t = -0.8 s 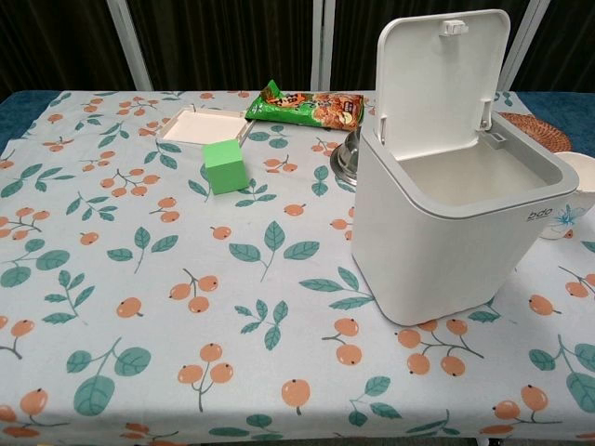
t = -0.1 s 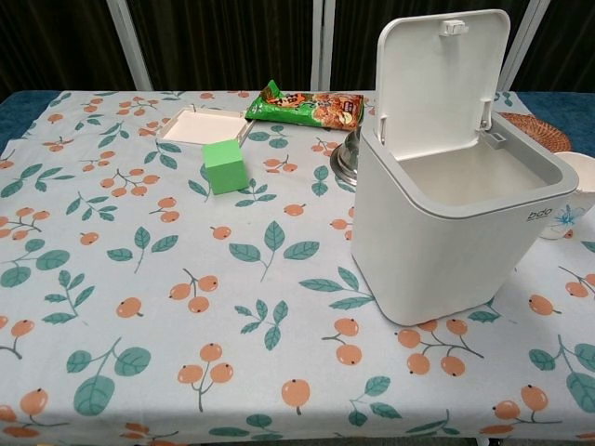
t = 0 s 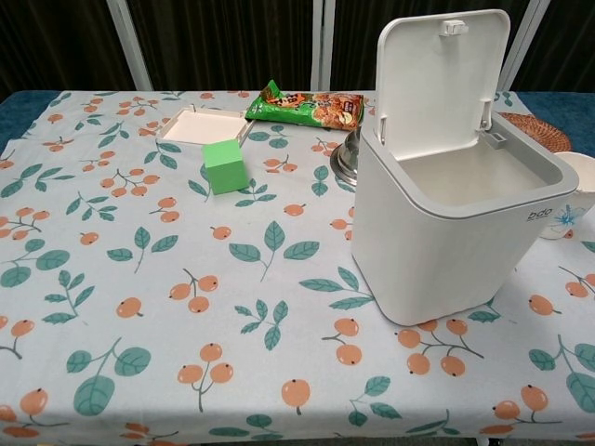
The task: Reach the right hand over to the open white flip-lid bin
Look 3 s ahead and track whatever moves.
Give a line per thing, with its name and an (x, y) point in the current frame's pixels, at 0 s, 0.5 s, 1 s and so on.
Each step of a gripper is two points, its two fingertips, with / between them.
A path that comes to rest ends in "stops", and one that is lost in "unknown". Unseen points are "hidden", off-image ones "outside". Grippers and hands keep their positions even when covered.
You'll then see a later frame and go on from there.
white paper cup with blue flower: (569, 195) (569, 195) (569, 195) (573, 198) (585, 116) (580, 58) (518, 87)
right gripper: outside (576, 115)/(593, 186) (523, 138)/(562, 228) (531, 148)/(562, 216) outside outside (452, 72)/(518, 134)

